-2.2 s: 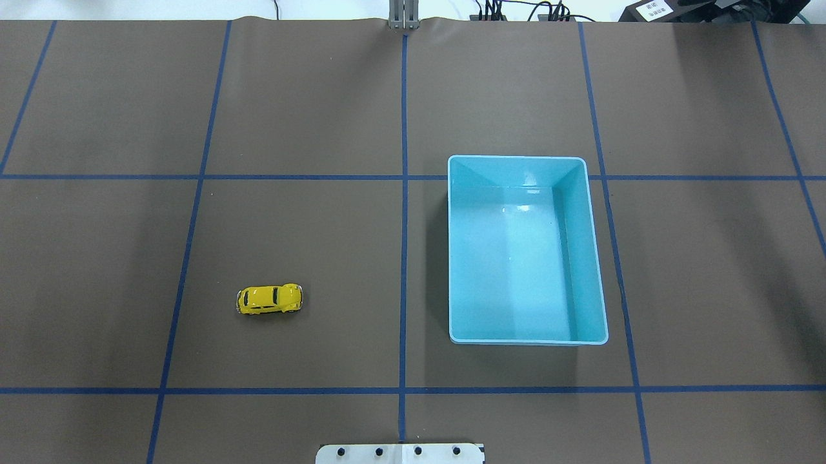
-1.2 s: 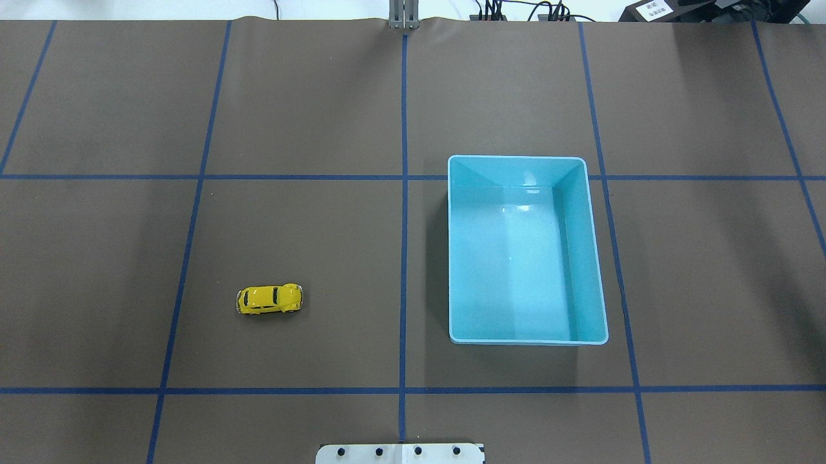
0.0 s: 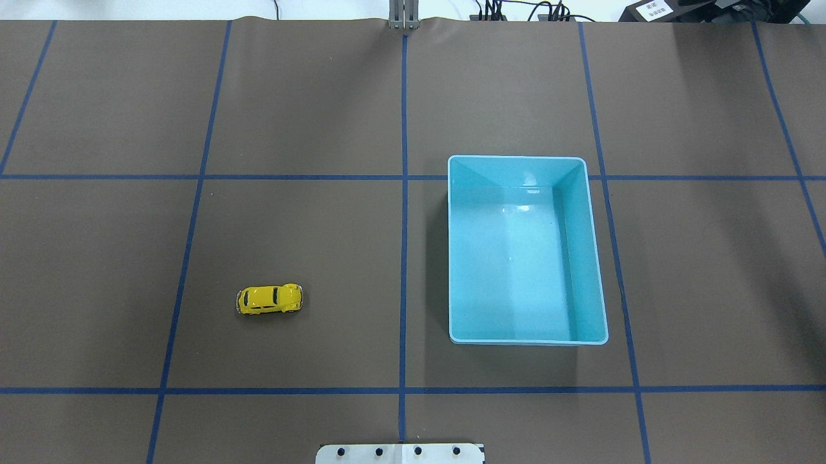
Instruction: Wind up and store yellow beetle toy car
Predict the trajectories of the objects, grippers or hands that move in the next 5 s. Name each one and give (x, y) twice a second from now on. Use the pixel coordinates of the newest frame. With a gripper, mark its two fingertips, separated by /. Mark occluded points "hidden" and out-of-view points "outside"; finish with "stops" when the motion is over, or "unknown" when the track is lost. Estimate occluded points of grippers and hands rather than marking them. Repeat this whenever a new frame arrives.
robot's left gripper: outside outside/(31, 157) (130, 166)/(160, 204) (215, 240)/(234, 292) (250, 277)/(256, 334) (279, 291)/(279, 346) (284, 289)/(283, 342) (276, 274)/(277, 324) (277, 268)/(279, 317) (287, 270)/(288, 317) (288, 271)/(289, 317)

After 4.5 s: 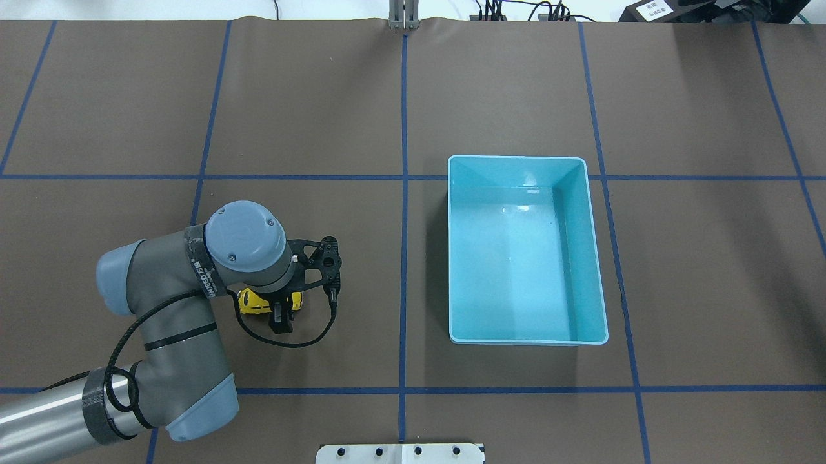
yellow beetle toy car: (270, 299) (270, 299) (270, 299) (269, 296) (270, 294) (269, 295) (268, 298) (266, 300) (261, 302) (247, 302) (234, 303)
robot's left gripper: (287, 270)/(288, 317) (288, 271)/(289, 317) (288, 276)/(289, 314) (290, 282)/(290, 307) (289, 279)/(290, 305) (293, 278)/(293, 304) (293, 281)/(292, 308) (289, 287)/(288, 313) (284, 288)/(283, 314) (270, 287)/(269, 313) (257, 290)/(255, 316)

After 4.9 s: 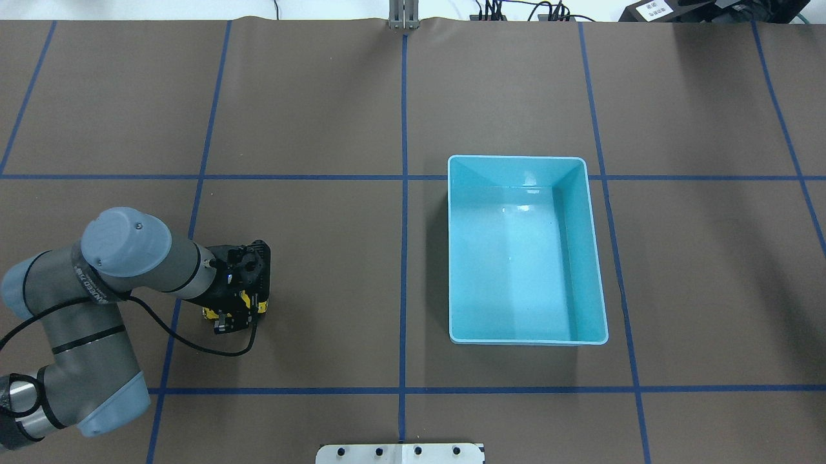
yellow beetle toy car: (235, 303) (225, 304) (219, 305) (214, 305) (214, 305) (251, 300) (361, 287) (409, 279) stops
robot's left gripper: (258, 289)/(257, 315) (249, 291)/(247, 317) (239, 290)/(238, 316) (236, 292)/(234, 317) (235, 290)/(233, 316) (229, 282)/(226, 322) (219, 273)/(216, 320) (201, 259)/(199, 306) (165, 227)/(169, 274) (89, 163)/(106, 208) outside
robot's right gripper: outside outside outside outside outside outside outside outside outside (773, 126)/outside (680, 124)/(726, 102)

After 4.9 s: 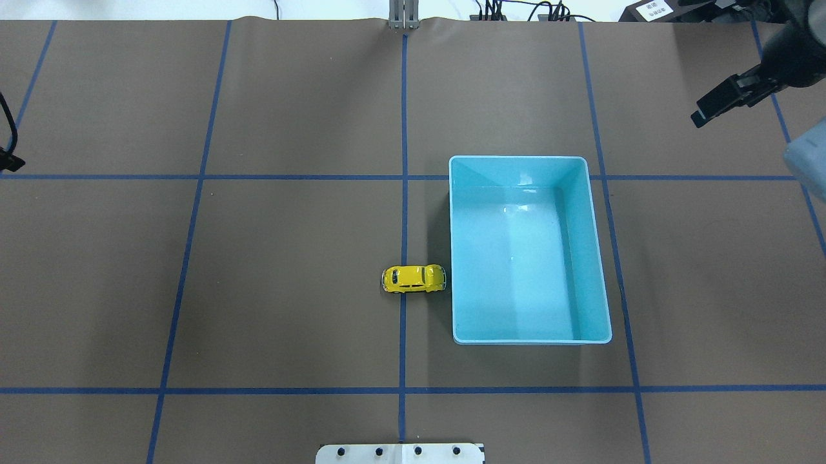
robot's left gripper: outside/(15, 165) outside outside outside outside outside stops
robot's right gripper: (693, 121)/(740, 101) (579, 142)/(624, 113) (462, 212)/(497, 172) (370, 277)/(391, 228) (382, 300)/(387, 251) (399, 310)/(400, 262) (406, 312)/(400, 264) (405, 306)/(398, 257) (415, 301)/(409, 253) (416, 297)/(411, 251) (408, 285)/(406, 262)

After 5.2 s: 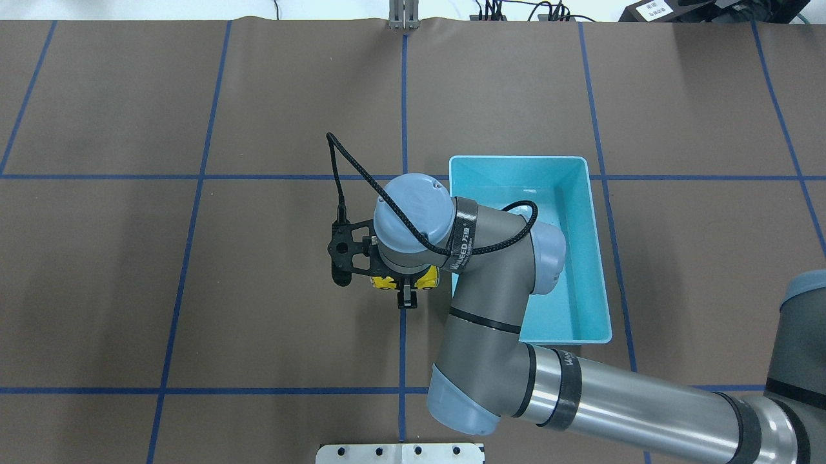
yellow beetle toy car: (405, 275) (457, 260) (509, 245) (519, 254) (519, 268) stops
robot's right gripper: (404, 286)/(402, 261) (441, 256)/(442, 228) (513, 253)/(510, 227) (530, 275)/(526, 251) (529, 288)/(523, 247) (585, 252)/(584, 201) (767, 208)/(787, 165) outside outside outside outside

